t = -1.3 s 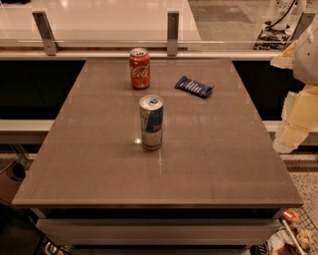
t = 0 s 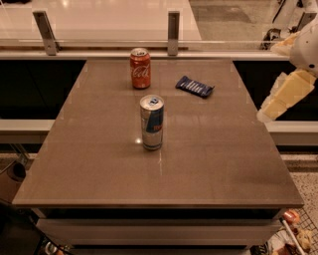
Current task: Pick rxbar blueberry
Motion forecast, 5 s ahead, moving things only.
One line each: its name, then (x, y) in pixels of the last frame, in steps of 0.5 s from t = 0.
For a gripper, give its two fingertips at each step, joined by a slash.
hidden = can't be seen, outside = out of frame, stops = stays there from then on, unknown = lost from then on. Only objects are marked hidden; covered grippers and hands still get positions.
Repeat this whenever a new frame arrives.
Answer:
robot gripper: (262, 118)/(272, 48) (253, 107)/(269, 49) (244, 96)/(265, 49) (235, 89)/(259, 51) (225, 91)/(249, 58) (216, 93)/(241, 64) (208, 97)/(230, 69) (202, 98)/(222, 71) (194, 99)/(214, 72) (187, 100)/(209, 73) (183, 101)/(209, 76)

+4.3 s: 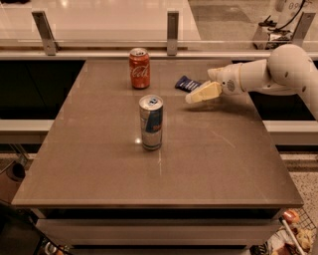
blue RXBAR blueberry bar: (194, 87) (194, 87) (194, 87) (194, 87) (195, 87) (195, 86) (196, 85) (196, 76) (195, 67) (194, 56) (193, 48)
robot gripper: (188, 99)/(209, 72) (184, 101)/(209, 75) (183, 101)/(208, 76) (183, 98)/(208, 75) (185, 95)/(205, 76) (188, 91)/(201, 77) (191, 87)/(197, 79) (192, 78)/(198, 69) (192, 70)/(198, 60) (190, 59)/(197, 49) (190, 51)/(196, 40)

